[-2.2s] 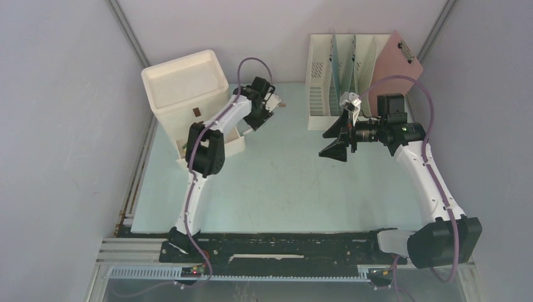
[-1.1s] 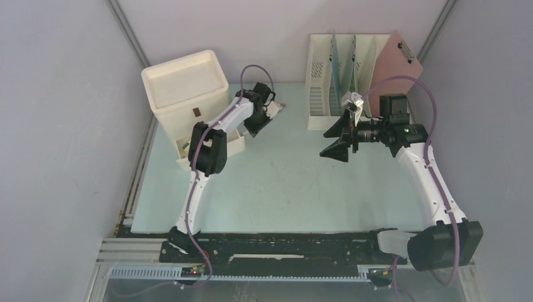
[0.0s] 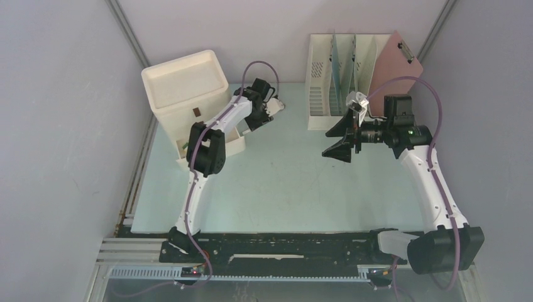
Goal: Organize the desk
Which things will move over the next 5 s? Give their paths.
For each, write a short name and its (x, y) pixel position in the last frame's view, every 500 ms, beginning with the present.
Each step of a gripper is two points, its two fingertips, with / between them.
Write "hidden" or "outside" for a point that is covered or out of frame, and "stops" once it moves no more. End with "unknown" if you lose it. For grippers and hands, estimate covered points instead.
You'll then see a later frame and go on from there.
white marker with green cap: (254, 128) (256, 130) (263, 131) (271, 130) hidden hidden hidden hidden hidden hidden hidden
robot's left gripper: (249, 122)/(254, 130) (252, 132)/(252, 133) (263, 136)/(263, 136) (263, 133)/(263, 133) (241, 138)/(241, 138) (218, 130)/(218, 130) (212, 130)/(212, 130) (207, 126)/(216, 131) (207, 133)/(231, 139) (218, 141)/(240, 144) (214, 140)/(237, 142)
robot's right gripper: (323, 152)/(326, 134) (324, 152)/(328, 134) (325, 152)/(329, 133) (326, 153)/(329, 133) (326, 153)/(329, 133) (326, 153)/(329, 134) (326, 153)/(329, 134) (326, 153)/(329, 134) (319, 153)/(325, 134) (281, 119)/(290, 102) (273, 95)/(274, 95)

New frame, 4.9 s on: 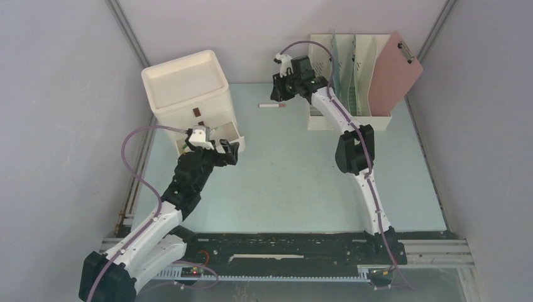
white marker with brown cap: (272, 105) (272, 105) (272, 105) (271, 106) (268, 113) (265, 120) (264, 122) (264, 122) (264, 122) (263, 122) (266, 129)
robot's right gripper: (272, 98)/(276, 96) (277, 90)/(277, 90) (277, 87)/(277, 87) (278, 98)/(278, 98) (274, 108)/(274, 108) (267, 124)/(269, 120) (261, 118)/(269, 112) (265, 127)/(271, 122) (266, 124)/(271, 120) (264, 128)/(267, 124) (272, 131)/(272, 131)

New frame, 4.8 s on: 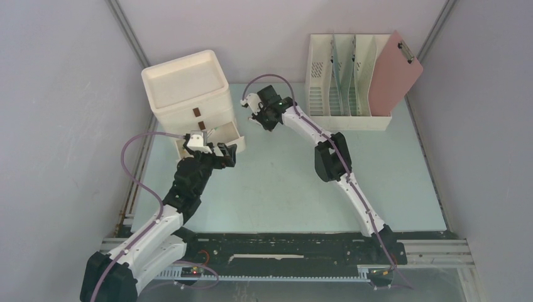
white marker with brown cap: (261, 123) (274, 141) (277, 158) (277, 163) (277, 163) (277, 163) (274, 167) (269, 168) hidden hidden hidden
robot's left gripper: (213, 143)/(235, 144) (227, 144)/(246, 145) (254, 145)/(261, 142) (262, 156)/(272, 148) (268, 158)/(284, 146) (270, 164)/(283, 157) (271, 165)/(274, 164) (269, 164)/(270, 164) (255, 163)/(256, 163) (235, 143)/(236, 143) (213, 131)/(214, 131)
robot's right gripper: (268, 127)/(268, 127) (286, 146)/(286, 146) (288, 150)/(288, 150) (291, 148)/(291, 148) (303, 136)/(303, 136) (305, 134)/(305, 133) (306, 131)/(306, 130) stops

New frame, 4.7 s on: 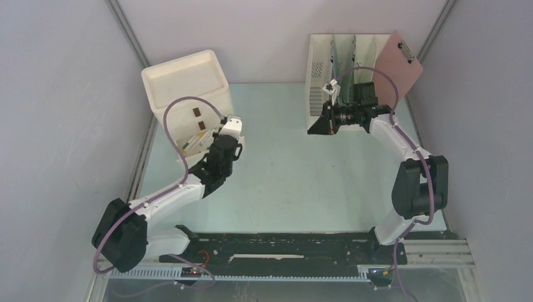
cream bottom drawer: (210, 144) (210, 144) (210, 144) (210, 144) (210, 144) (209, 143) (205, 132) (203, 127) stops
robot's left gripper: (224, 137)/(225, 138) (204, 127)/(217, 132) (205, 125)/(230, 128) (211, 152)/(233, 149) (212, 163)/(227, 156) (214, 166)/(214, 166) (202, 141)/(202, 141) (204, 135)/(205, 133) (209, 139)/(211, 133) (180, 114)/(195, 112) (184, 126)/(205, 125)
robot's right gripper: (309, 131)/(309, 131) (310, 131)/(310, 131) (310, 132)/(310, 131) (310, 131)/(310, 131) (310, 131)/(310, 131) (310, 131)/(311, 131) (313, 130)/(313, 129) (316, 128)/(316, 128) (331, 121)/(332, 120) (342, 139)/(354, 123) (350, 147)/(366, 134)

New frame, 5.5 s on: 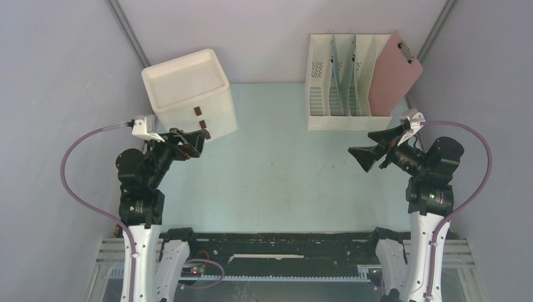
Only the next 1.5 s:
robot's right gripper: (350, 147)/(368, 133) (357, 137)/(377, 129) (356, 134)/(377, 128) (365, 131)/(387, 127)

